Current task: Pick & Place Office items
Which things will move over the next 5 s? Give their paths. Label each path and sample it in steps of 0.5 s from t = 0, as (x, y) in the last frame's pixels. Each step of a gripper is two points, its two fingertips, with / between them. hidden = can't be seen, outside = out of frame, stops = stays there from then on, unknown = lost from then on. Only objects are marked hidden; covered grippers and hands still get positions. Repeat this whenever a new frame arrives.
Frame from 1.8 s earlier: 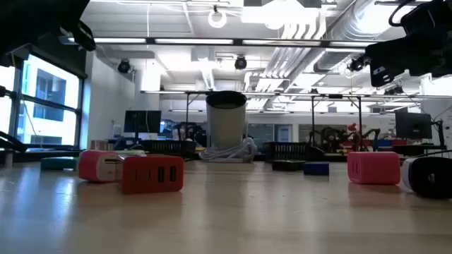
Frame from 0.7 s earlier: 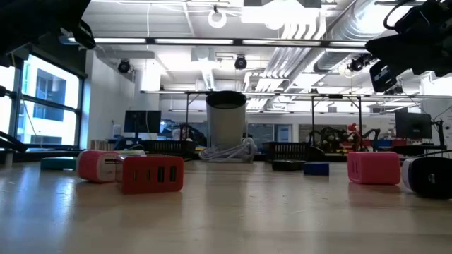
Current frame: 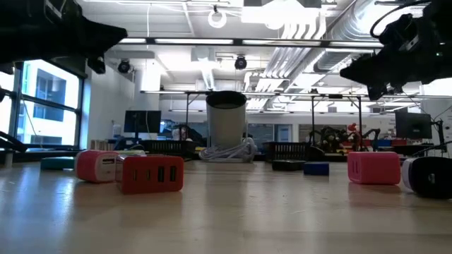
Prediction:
robot's left gripper: (127, 41)/(127, 41) (146, 41)/(146, 41) (137, 24)/(137, 24) (137, 26)/(137, 26) (138, 36)/(138, 36) stops
robot's right gripper: (339, 76)/(339, 76) (304, 75)/(304, 75) (289, 107)/(286, 107) (294, 128)/(283, 127) (294, 130)/(279, 125) (304, 157)/(288, 152) (297, 162)/(280, 156) (297, 170)/(279, 164) (295, 170)/(278, 165) (290, 169)/(278, 166) (286, 169)/(275, 165)

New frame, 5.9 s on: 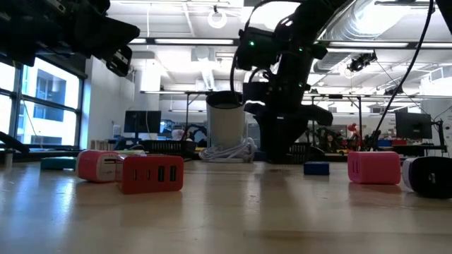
black power adapter: (277, 155) (260, 119) (244, 83) (234, 55) (233, 42) (230, 44) (223, 45) (220, 46) (218, 46) stops
robot's left gripper: (138, 33)/(138, 33) (139, 34)/(139, 34) (142, 35)/(142, 35) (149, 39)/(149, 39) (156, 37)/(156, 37) (159, 35)/(159, 35) (165, 42)/(165, 41) (186, 49)/(185, 42) (194, 47)/(192, 32) (195, 50)/(193, 35) (198, 50)/(197, 35)
robot's right gripper: (272, 158)/(264, 155) (250, 134)/(243, 132) (233, 87)/(228, 86) (232, 51)/(228, 49) (232, 40)/(229, 35) (229, 56)/(226, 47) (223, 49)/(221, 40) (217, 51)/(215, 42) (216, 51)/(214, 42) (213, 50)/(211, 42) (212, 50)/(210, 41)

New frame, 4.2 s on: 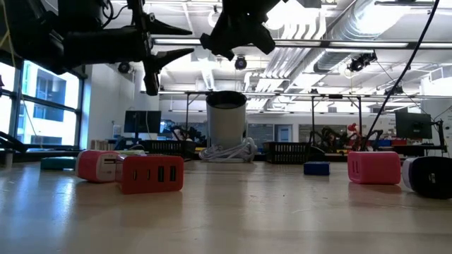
black power adapter: (217, 46) (215, 46) (214, 47) (216, 54) (219, 58) (225, 63) (231, 66) stops
robot's left gripper: (194, 50)/(193, 35) (197, 47)/(196, 32) (199, 53)/(198, 39) (207, 55)/(208, 41) (213, 63)/(215, 49) (232, 70)/(233, 56) (231, 67)/(233, 53) (232, 67)/(233, 53) (232, 65)/(233, 58) stops
robot's right gripper: (214, 50)/(212, 42) (212, 51)/(210, 42) (211, 51)/(209, 43) (214, 58)/(212, 50) (216, 61)/(214, 53) (227, 71)/(224, 63) (230, 73)/(227, 66) (228, 72)/(225, 65) (227, 70)/(224, 63) (227, 70)/(224, 62) (227, 66)/(223, 52)

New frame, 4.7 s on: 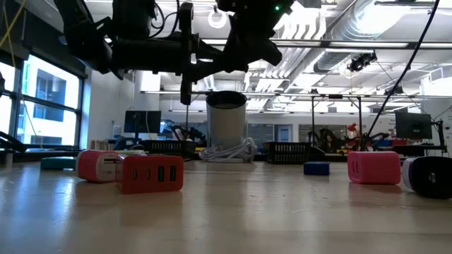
black power adapter: (231, 63) (231, 66) (230, 65) (224, 53) (213, 55) (197, 66) (184, 78) (181, 91) (177, 105) (173, 120) (168, 132)
robot's left gripper: (232, 64)/(233, 59) (232, 63)/(232, 58) (230, 69)/(230, 65) (225, 57)/(224, 52) (205, 40)/(204, 36) (190, 62)/(190, 61) (183, 77)/(185, 77) (174, 88)/(175, 89) (170, 101)/(172, 102) (175, 121)/(176, 122) (166, 132)/(167, 133)
robot's right gripper: (226, 69)/(224, 59) (227, 64)/(224, 47) (233, 48)/(228, 30) (267, 24)/(262, 15) (281, 27)/(277, 23) (292, 46)/(290, 44) (288, 25)/(284, 36) (285, 22)/(281, 34) (286, 28)/(282, 39) (289, 45)/(286, 54) (289, 46)/(286, 54)

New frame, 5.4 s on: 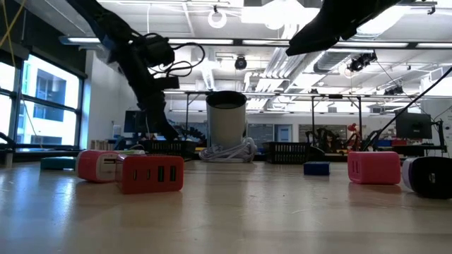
black power adapter: (168, 131) (166, 136) (166, 141) (166, 147) hidden hidden hidden hidden hidden hidden hidden
robot's left gripper: (167, 129)/(168, 129) (168, 136)/(168, 137) (168, 142)/(168, 142) (170, 139)/(170, 142) (175, 131)/(177, 135) (176, 112)/(178, 116) (170, 96)/(171, 96) (161, 88)/(159, 85) (146, 78)/(141, 72) (141, 71)/(130, 62) (138, 105)/(126, 100)
robot's right gripper: (289, 46)/(286, 54) (290, 47)/(287, 55) (291, 48)/(287, 56) (292, 62)/(289, 69) (293, 64)/(290, 70) (293, 65)/(290, 71) (293, 65)/(290, 71) (293, 61)/(288, 68) (296, 58)/(288, 68) stops

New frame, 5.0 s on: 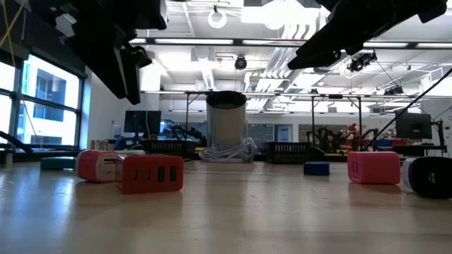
green and white charger: (131, 162) (131, 162) (131, 162) (131, 162) (131, 162) (131, 162) (132, 158) (133, 149) (141, 112) (164, 57) (180, 40)
robot's left gripper: (138, 105)/(126, 100) (139, 120)/(127, 115) (139, 132)/(127, 129) (134, 156)/(122, 156) (135, 165)/(122, 166) (134, 168)/(126, 169) (134, 168)/(126, 169) (135, 160)/(126, 160) (147, 115)/(141, 113) (169, 61)/(165, 57) (184, 47)/(181, 42)

